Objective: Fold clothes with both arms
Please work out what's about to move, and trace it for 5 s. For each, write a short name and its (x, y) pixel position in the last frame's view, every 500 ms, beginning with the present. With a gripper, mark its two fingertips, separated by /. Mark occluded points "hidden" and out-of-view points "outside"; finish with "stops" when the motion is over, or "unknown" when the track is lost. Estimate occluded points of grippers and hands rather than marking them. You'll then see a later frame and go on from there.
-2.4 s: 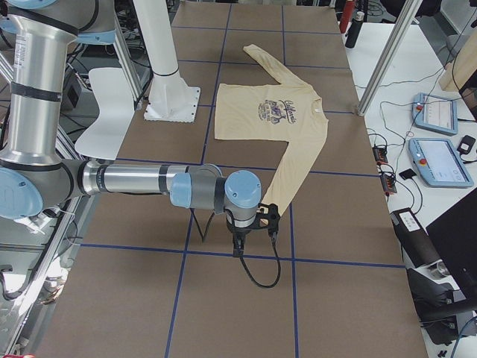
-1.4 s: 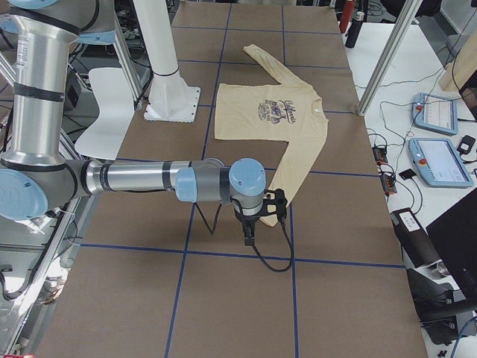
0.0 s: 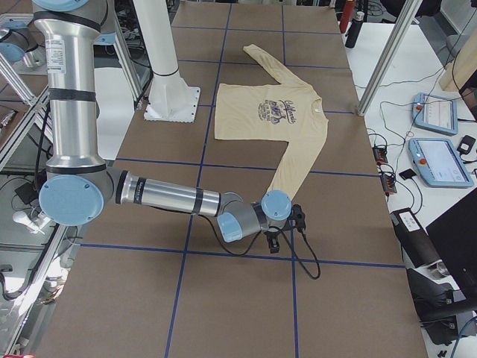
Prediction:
pale yellow long-sleeve shirt: (277, 121) (277, 121) (277, 121) (277, 121) (277, 121) (277, 121) (277, 119) (276, 116) (275, 112) (273, 109) (273, 108)
robot's right gripper: (266, 224)/(271, 247) (268, 208)/(272, 230) (268, 209)/(273, 229) (267, 213)/(271, 232) (268, 214)/(270, 227) (271, 217)/(271, 217) (276, 193)/(276, 194) (288, 144)/(288, 144) (299, 97)/(299, 97) (304, 69)/(304, 70) (298, 79)/(298, 79)

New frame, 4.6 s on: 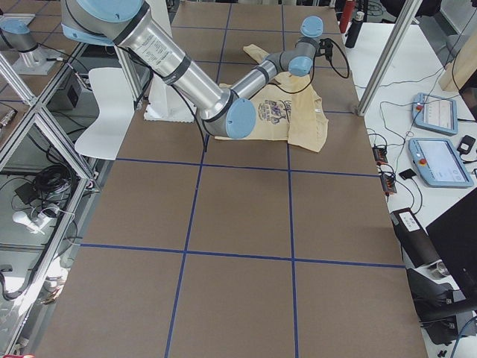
robot's left gripper: outside/(280, 4) outside/(280, 4) outside/(281, 4) outside/(281, 4) outside/(286, 4) (283, 12)/(282, 15) (276, 26)/(276, 30) (265, 32)/(266, 38) (256, 36)/(257, 43) (250, 40)/(251, 47) (248, 42)/(248, 50)
robot's right gripper: (303, 70)/(303, 70) (297, 80)/(297, 80) (295, 80)/(295, 80) (297, 69)/(297, 79) (298, 71)/(295, 86) (292, 86)/(290, 99) (282, 108)/(284, 121) (275, 122)/(279, 136) (269, 125)/(272, 140) stops

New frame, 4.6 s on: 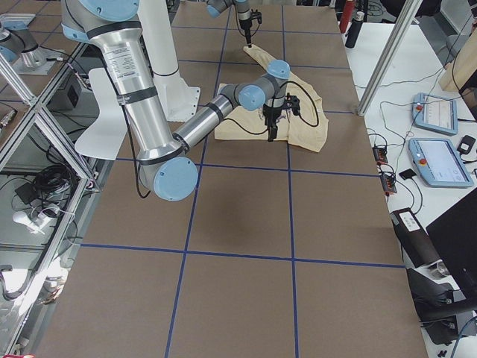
robot's left gripper: (249, 40)/(250, 48) (248, 42)/(248, 50) (248, 43)/(248, 50) (248, 44)/(248, 51) (248, 46)/(248, 52) (248, 49)/(248, 50) (248, 48)/(248, 48) (260, 45)/(260, 46) (281, 48)/(281, 48) (290, 55)/(290, 55) (287, 77)/(287, 77)
robot's right gripper: (267, 126)/(270, 141) (267, 126)/(270, 141) (267, 126)/(270, 141) (266, 126)/(270, 141) (267, 126)/(270, 141) (267, 127)/(270, 142) (267, 128)/(270, 144) (263, 133)/(265, 148) (258, 137)/(261, 153) stops

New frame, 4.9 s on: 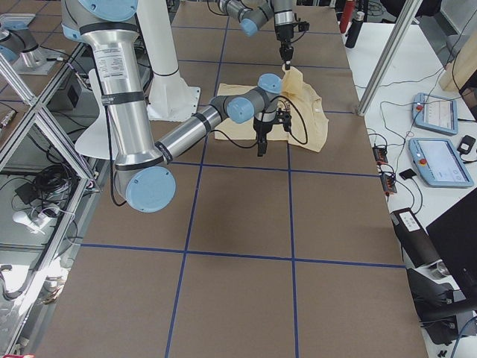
robot's left gripper: (287, 71)/(288, 71) (286, 93)/(286, 93) (281, 111)/(281, 111) (277, 113)/(277, 115) (278, 109)/(277, 111) (270, 88)/(270, 90) (260, 67)/(259, 70) (257, 62)/(255, 66) stops
robot's right gripper: (258, 140)/(260, 156) (258, 142)/(260, 157) (258, 142)/(260, 157) (259, 142)/(261, 157) (260, 137)/(262, 153) (251, 127)/(251, 143) (236, 125)/(235, 141) (229, 126)/(228, 141) (223, 128)/(223, 143) (219, 128)/(218, 141) (218, 130)/(217, 140)

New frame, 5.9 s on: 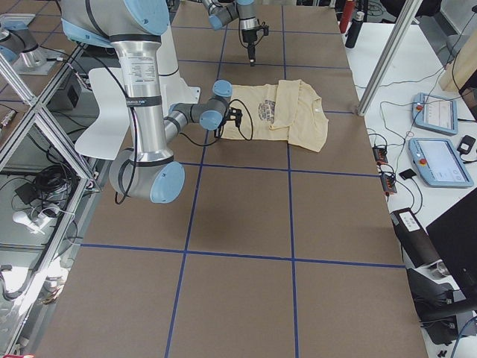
robot's left gripper: (254, 63)/(253, 67) (252, 63)/(252, 68) (236, 70)/(237, 76) (219, 79)/(220, 86) (218, 82)/(218, 89) (222, 81)/(223, 87) (224, 81)/(225, 86) (223, 81)/(224, 87) (222, 82)/(222, 88) stops
robot's right gripper: (216, 136)/(216, 137) (218, 132)/(218, 132) (220, 128)/(220, 128) stops

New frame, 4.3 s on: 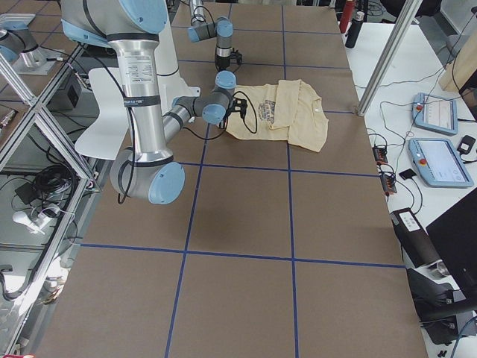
pale yellow long-sleeve shirt: (274, 113) (274, 113) (274, 113) (273, 112) (272, 111) (263, 111) (259, 110) (268, 110) (276, 109) stops
robot's left gripper: (222, 83)/(222, 88) (222, 84)/(222, 88) (222, 86)/(222, 86) (223, 82)/(223, 82) (215, 80)/(215, 80) (198, 77)/(198, 77) (213, 71)/(213, 71) (244, 54)/(244, 54) (267, 50)/(267, 50) (279, 61)/(279, 61) (287, 71)/(287, 72)
robot's right gripper: (222, 127)/(222, 127) (222, 127)/(222, 127) (222, 127)/(222, 127) (222, 126)/(222, 126) (214, 126)/(214, 126) (200, 123)/(200, 123) (214, 117)/(213, 117) (248, 110)/(248, 111) (279, 111)/(279, 111) (297, 115)/(297, 116) (300, 123)/(299, 123)

